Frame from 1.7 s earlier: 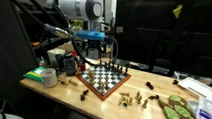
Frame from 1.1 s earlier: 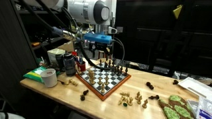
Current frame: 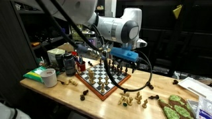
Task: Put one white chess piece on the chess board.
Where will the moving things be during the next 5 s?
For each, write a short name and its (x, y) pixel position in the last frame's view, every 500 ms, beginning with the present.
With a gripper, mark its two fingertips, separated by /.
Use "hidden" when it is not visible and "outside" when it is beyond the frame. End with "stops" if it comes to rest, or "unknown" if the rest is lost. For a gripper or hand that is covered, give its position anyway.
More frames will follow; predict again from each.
gripper: (132, 73)/(120, 68) (135, 75)/(123, 70) (135, 76)/(123, 71) (135, 76)/(123, 71) (136, 78)/(124, 73) (141, 83)/(129, 78) (143, 87)/(131, 81) (145, 92)/(134, 85) (146, 96)/(135, 88) (144, 96)/(136, 91) (141, 94)/(140, 93)

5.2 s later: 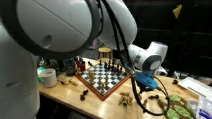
white pawn: (139, 99) (139, 99) (139, 99) (139, 99) (139, 99) (139, 98) (138, 96) (137, 92) (134, 86) (126, 84) (117, 86)
gripper: (141, 93)/(141, 93) (143, 93)/(140, 91) (145, 96)/(136, 89) (145, 97)/(135, 90) (143, 97)/(136, 92) (142, 97)/(136, 93) (139, 95)/(136, 93) (140, 92)/(137, 90) (138, 87)/(135, 85) (128, 82)/(125, 81) (120, 85)/(117, 84)

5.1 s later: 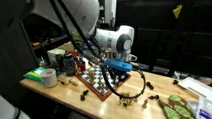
white pawn: (116, 87) (110, 86) (109, 84) (108, 84) (107, 83) (106, 83) stops
gripper: (119, 86)/(116, 84) (112, 85)/(109, 84) (111, 83)/(108, 83) (109, 83)/(106, 82) (107, 83)/(104, 82) (108, 81)/(105, 81) stops

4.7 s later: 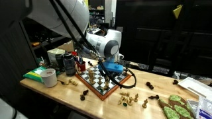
white pawn: (107, 85) (105, 84) (103, 84) (101, 83) (101, 83) (101, 84) (102, 85) (104, 87) (106, 86) stops
tall white chess piece: (104, 88) (104, 88) (104, 87) (104, 87) (104, 88) (104, 88) (106, 89) (113, 95) (121, 99) stops
gripper: (109, 82)/(106, 82) (108, 81)/(105, 81) (105, 83)/(102, 82) (103, 82)/(100, 82) (103, 82)/(100, 82) (103, 83)/(100, 82) (104, 84)/(101, 84) (105, 86)/(103, 85) (107, 85)/(104, 85) (108, 86)/(106, 85) (109, 86)/(106, 85)

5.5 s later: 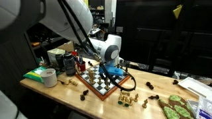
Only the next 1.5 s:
gripper: (109, 85)/(106, 84) (112, 84)/(104, 83) (116, 80)/(105, 78) (121, 76)/(108, 73)

